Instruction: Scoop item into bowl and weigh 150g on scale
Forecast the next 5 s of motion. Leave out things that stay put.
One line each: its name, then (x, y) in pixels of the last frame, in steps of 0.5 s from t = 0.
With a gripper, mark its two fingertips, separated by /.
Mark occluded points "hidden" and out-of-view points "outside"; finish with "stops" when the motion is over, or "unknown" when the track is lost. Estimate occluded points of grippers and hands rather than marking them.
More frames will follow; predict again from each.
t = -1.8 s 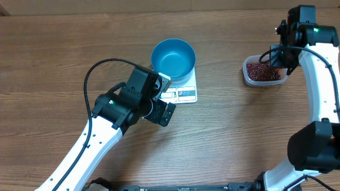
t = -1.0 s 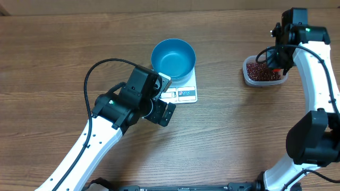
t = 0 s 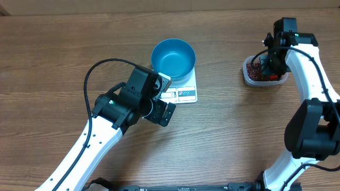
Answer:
red measuring scoop: (273, 75) (268, 75) (264, 75) (261, 74) (261, 72) (262, 70) (262, 70) (262, 70) (264, 71) (268, 71) (270, 68)
robot's right gripper: (270, 73)/(270, 73) (263, 74)/(263, 74) (258, 73)/(258, 73) (256, 72)/(256, 72) (261, 71)/(261, 71) (260, 72)/(260, 72) (264, 72)/(264, 72) (264, 73)/(264, 73) (269, 73)/(269, 73) (274, 75)/(274, 75) (280, 72)/(280, 72)

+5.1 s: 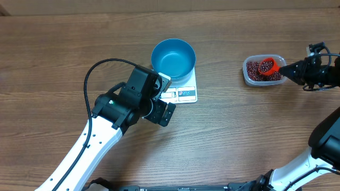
red measuring scoop: (271, 67) (268, 67) (259, 63) (240, 56) (197, 49) (185, 53) (181, 53) (182, 50) (181, 49) stops
robot's right gripper: (280, 71)/(280, 71) (279, 72)/(279, 72) (275, 68)/(275, 68) (250, 62)/(250, 62) (212, 54)/(212, 54) (195, 55)/(195, 55) (192, 57)/(192, 57) (190, 54)/(190, 54) (187, 56)/(187, 56) stops

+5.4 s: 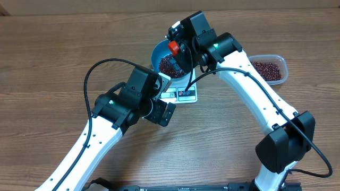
red measuring scoop: (175, 49) (179, 49) (206, 34) hidden hidden hidden hidden hidden hidden (260, 71) (260, 71)
robot's right gripper: (183, 57)/(183, 57) (187, 54)/(187, 54) (253, 40)/(253, 40) (282, 63)/(282, 63) (273, 68)/(273, 68) (270, 68)/(270, 68) (266, 74)/(266, 74) (258, 75)/(258, 75) (256, 74)/(256, 74) (259, 73)/(259, 73) (262, 73)/(262, 73)

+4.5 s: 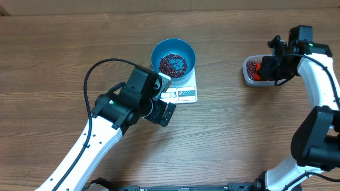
red measuring scoop: (260, 71) (260, 71) (262, 72) (261, 72) (262, 72) (265, 70) (267, 68) (266, 66) (248, 59) (230, 53) (192, 45)
robot's right gripper: (259, 73)/(259, 73) (262, 73)/(262, 73) (265, 75)/(265, 75) (261, 76)/(261, 76) (267, 76)/(267, 76) (268, 75)/(268, 75) (270, 74)/(270, 74) (278, 72)/(278, 72) (276, 69)/(276, 69) (250, 61)/(250, 62) (205, 51)/(205, 51)

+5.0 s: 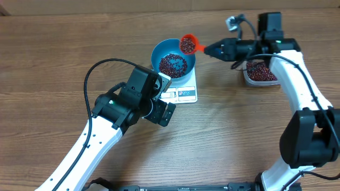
red measuring scoop: (192, 45) (183, 53) (181, 54) (185, 54) (186, 54) (184, 54) (182, 56) (182, 57) (182, 56) stops
robot's right gripper: (205, 51)/(205, 51) (193, 57)/(193, 57) (190, 58)/(190, 58) (194, 58)/(194, 58) (194, 59)/(194, 59) (192, 59)/(192, 59) stops

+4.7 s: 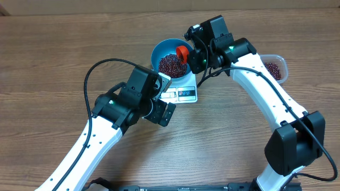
red measuring scoop: (184, 55) (184, 54) (183, 54) (182, 54) (183, 51) (238, 47) (282, 53) (276, 70) (272, 72) (269, 73) (260, 74)
robot's right gripper: (190, 61)/(190, 61) (190, 62)/(190, 62) (189, 65)/(189, 65) (188, 62)/(188, 62) (187, 60)/(187, 60) (237, 35)/(237, 35) (290, 58)/(290, 58) (277, 68)/(277, 68) (275, 69)/(275, 69) (268, 71)/(268, 71) (256, 72)/(256, 72)

